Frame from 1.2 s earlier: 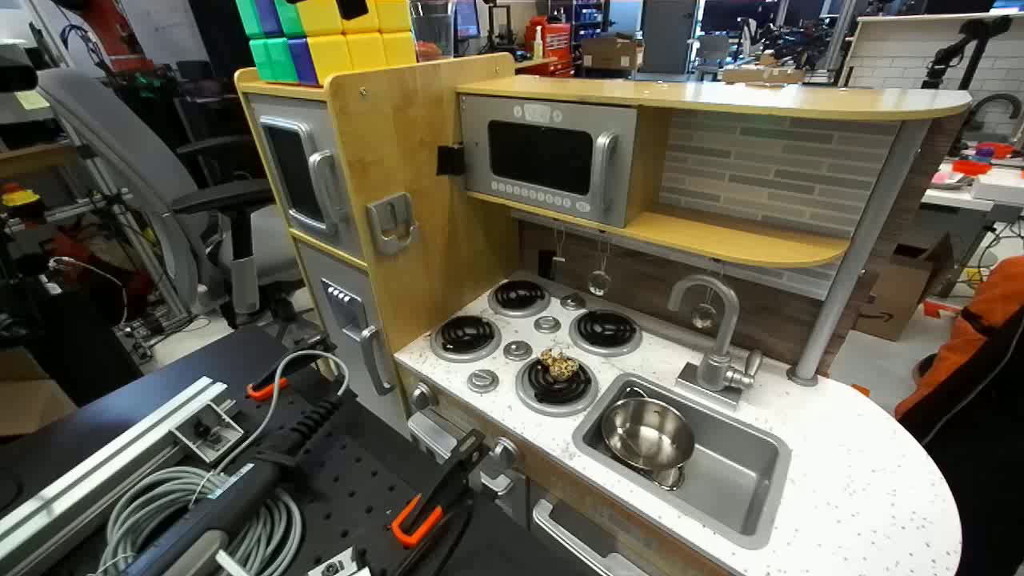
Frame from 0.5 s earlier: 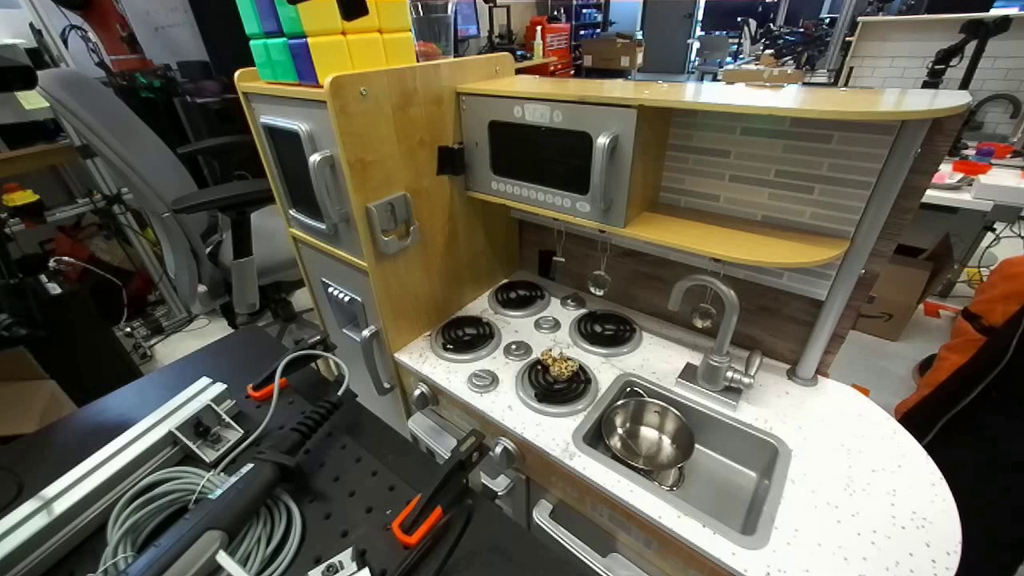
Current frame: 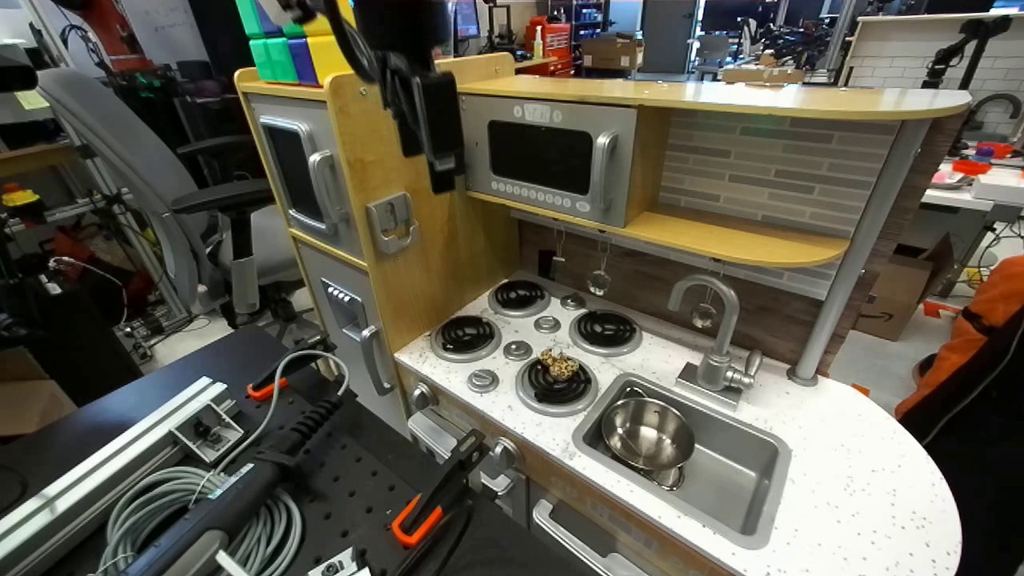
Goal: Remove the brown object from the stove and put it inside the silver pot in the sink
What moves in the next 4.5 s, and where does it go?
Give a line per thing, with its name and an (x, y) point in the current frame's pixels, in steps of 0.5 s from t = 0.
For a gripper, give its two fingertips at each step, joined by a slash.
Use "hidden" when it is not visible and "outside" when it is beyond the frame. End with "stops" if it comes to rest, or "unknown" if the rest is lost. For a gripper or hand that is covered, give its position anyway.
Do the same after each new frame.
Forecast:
brown spotted plush toy: (558, 365) (558, 365) (558, 365) (558, 365) (558, 365) (558, 365) (586, 350) (618, 352) (627, 386) (636, 421)
gripper: (442, 187)/(413, 155) (505, 284)/(485, 246) (512, 291)/(494, 254) (540, 360)/(532, 324) (564, 383)/(561, 349) (564, 379)/(563, 356) (583, 356)/(583, 346) (646, 383)/(646, 379) (656, 430)/(657, 414) (647, 400)/(648, 365)

